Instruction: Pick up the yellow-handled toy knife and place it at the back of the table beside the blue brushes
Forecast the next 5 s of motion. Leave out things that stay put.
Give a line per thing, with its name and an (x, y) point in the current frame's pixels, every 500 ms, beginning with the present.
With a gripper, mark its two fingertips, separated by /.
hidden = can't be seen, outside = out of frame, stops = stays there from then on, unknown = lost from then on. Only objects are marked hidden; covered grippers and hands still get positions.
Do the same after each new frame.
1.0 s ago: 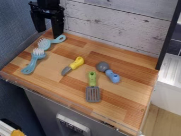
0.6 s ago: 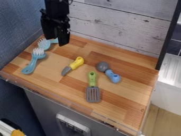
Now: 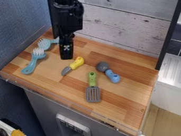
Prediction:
yellow-handled toy knife: (73, 66) (73, 66) (74, 67) (76, 70) (74, 66) (71, 57) (67, 48) (61, 37) (59, 29) (58, 22) (57, 15)
black robot gripper: (66, 46)/(67, 58) (69, 58)/(70, 69) (69, 65)/(76, 75) (70, 69)/(74, 76) (70, 67)/(71, 71) (66, 58)/(70, 62) (62, 50)/(68, 53) (56, 44)/(65, 45) (53, 36)/(63, 36) (52, 27)/(61, 28) (51, 19)/(59, 20)

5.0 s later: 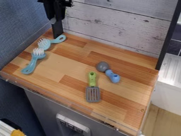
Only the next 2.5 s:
yellow-handled toy knife: (57, 15) (59, 23) (62, 36) (64, 44) (66, 45) (66, 45)
black robot gripper: (51, 19)/(59, 20) (52, 28)/(61, 29) (57, 41)/(64, 42) (59, 48)/(66, 50) (59, 50)/(72, 52) (57, 33)/(72, 35)

